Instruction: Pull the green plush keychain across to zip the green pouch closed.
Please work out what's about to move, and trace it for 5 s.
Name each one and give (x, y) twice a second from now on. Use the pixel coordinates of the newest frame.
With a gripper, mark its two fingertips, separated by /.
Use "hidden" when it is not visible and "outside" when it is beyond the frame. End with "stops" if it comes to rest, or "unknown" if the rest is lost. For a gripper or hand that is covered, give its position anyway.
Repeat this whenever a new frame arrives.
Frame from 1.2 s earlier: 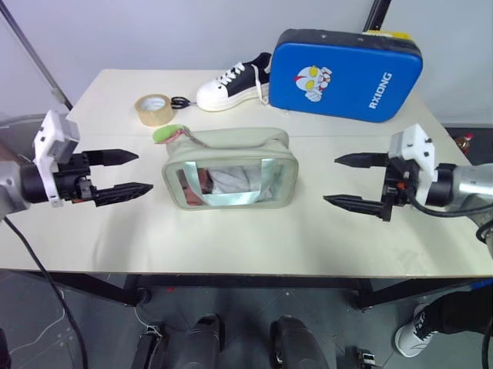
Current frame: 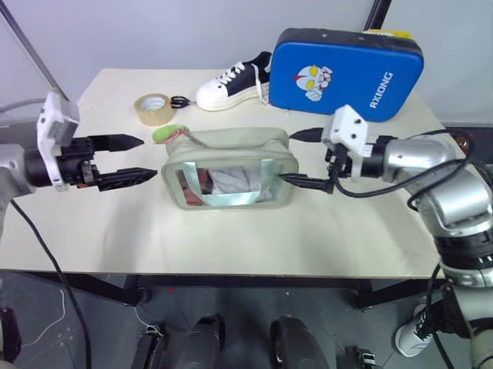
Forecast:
green zip pouch with clear window: (230, 168) (229, 168) (228, 171) (231, 176) (233, 178) stops
green plush keychain: (169, 134) (168, 134) (171, 134) (177, 135) (179, 135) (171, 135) (171, 138) (190, 145) (208, 153) (216, 155) (218, 153)
left gripper: (144, 142)/(158, 171) (148, 146)/(161, 176) (147, 144)/(160, 173) (143, 135)/(158, 162) (159, 133)/(171, 152) (164, 136)/(169, 146) (160, 140)/(162, 147) (165, 150)/(168, 160) (170, 160)/(174, 172) (176, 165)/(179, 172) (179, 162)/(183, 169)
right gripper: (289, 137)/(278, 176) (285, 140)/(275, 168) (286, 159)/(279, 170) (288, 171)/(282, 180) (290, 173)/(283, 182) (290, 175)/(283, 183) (291, 176)/(284, 184) (290, 175)/(283, 183) (290, 173)/(283, 182) (286, 152)/(279, 176) (257, 129)/(251, 162)

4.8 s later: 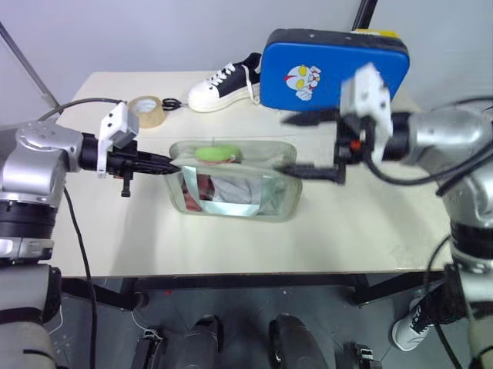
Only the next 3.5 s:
green plush keychain: (217, 154) (220, 152) (225, 150) (253, 148) (298, 143) (344, 138) (317, 180) (307, 200)
right gripper: (281, 121)/(273, 168) (221, 140)/(218, 153) (214, 142)/(212, 148) (245, 135)/(243, 150) (291, 136)/(291, 145) (337, 136)/(340, 141) (316, 177)/(314, 182) (325, 159)/(306, 181)

